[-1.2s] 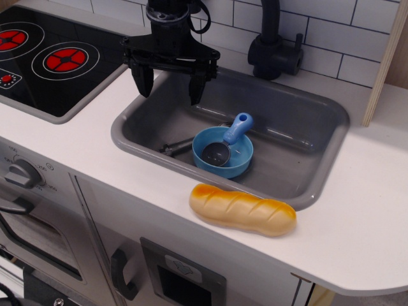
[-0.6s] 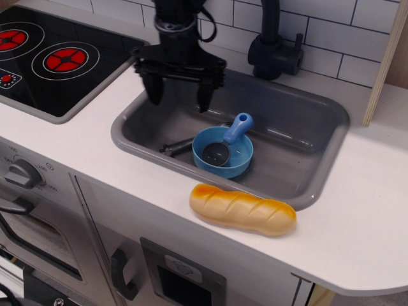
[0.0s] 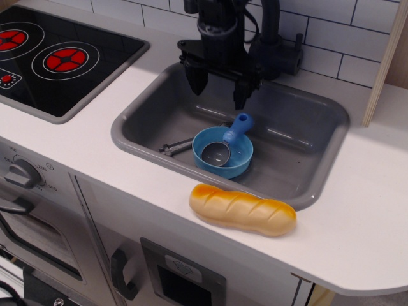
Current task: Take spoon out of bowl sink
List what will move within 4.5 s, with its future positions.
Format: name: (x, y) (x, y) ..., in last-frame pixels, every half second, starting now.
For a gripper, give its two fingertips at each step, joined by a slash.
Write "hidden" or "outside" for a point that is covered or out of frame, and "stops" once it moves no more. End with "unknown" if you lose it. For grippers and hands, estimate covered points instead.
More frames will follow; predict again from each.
blue-handled gray spoon: (228, 140) (228, 140) (228, 140) (228, 140) (227, 140) (225, 135) (230, 131) (255, 137) (285, 149) (288, 160)
black robot gripper: (198, 95)/(239, 109) (220, 108)/(259, 125) (221, 106)/(259, 122) (225, 114)/(256, 126) (229, 121)/(253, 129) (229, 117)/(250, 123) (233, 111)/(255, 116) (254, 115)/(279, 120) (280, 128)/(309, 131) (285, 141)/(319, 143)

